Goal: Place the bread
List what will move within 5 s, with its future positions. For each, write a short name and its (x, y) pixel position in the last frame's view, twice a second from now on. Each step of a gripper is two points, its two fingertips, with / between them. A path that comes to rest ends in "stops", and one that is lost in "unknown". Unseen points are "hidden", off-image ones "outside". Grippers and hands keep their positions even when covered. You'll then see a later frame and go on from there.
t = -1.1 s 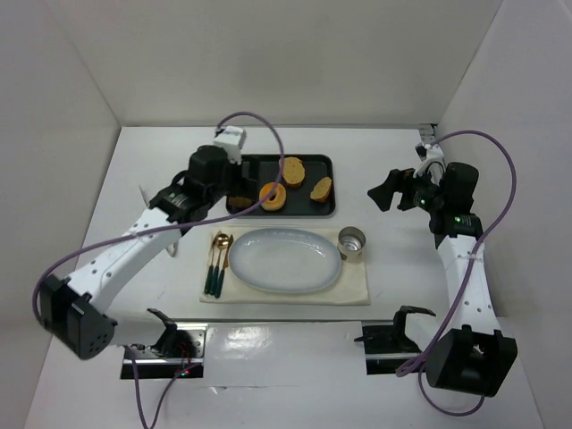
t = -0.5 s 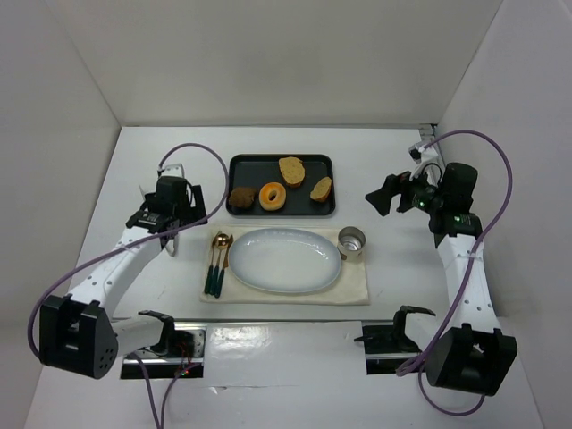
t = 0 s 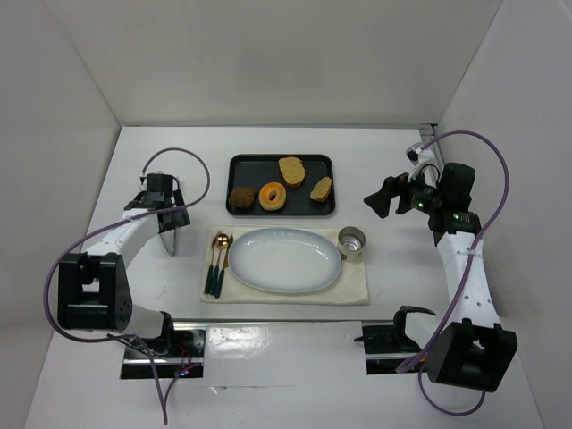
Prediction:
metal tongs: (165, 215) (165, 215) (167, 215) (177, 207) (208, 183) (251, 172) (265, 171) (267, 174) stops
left gripper: (156, 231)/(187, 223) (150, 230)/(186, 221) (151, 231)/(185, 223) (172, 221)/(184, 218) (202, 199)/(213, 195) (242, 184)/(247, 175) (255, 182)/(258, 172) (258, 184)/(257, 173) (260, 185)/(257, 175) stops

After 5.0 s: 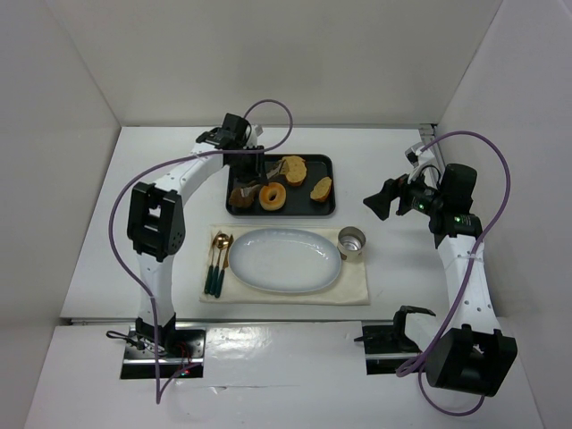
metal tongs: (267, 177) (266, 176) (264, 174) (261, 176) (253, 222) (248, 257) (250, 267) (233, 243) (189, 213) (165, 209) (166, 214)
large bread slice: (293, 170) (293, 170) (294, 168) (293, 168) (294, 214) (294, 250) (296, 265) stops
left gripper: (261, 185)/(255, 179) (260, 185)/(254, 179) (258, 183)/(252, 177) (256, 184)/(249, 177) (246, 232)/(241, 224) (239, 268)/(236, 258) (242, 277)/(239, 266) (226, 256)/(227, 244) (184, 230)/(193, 223) (158, 224)/(177, 220) (149, 224)/(185, 215)

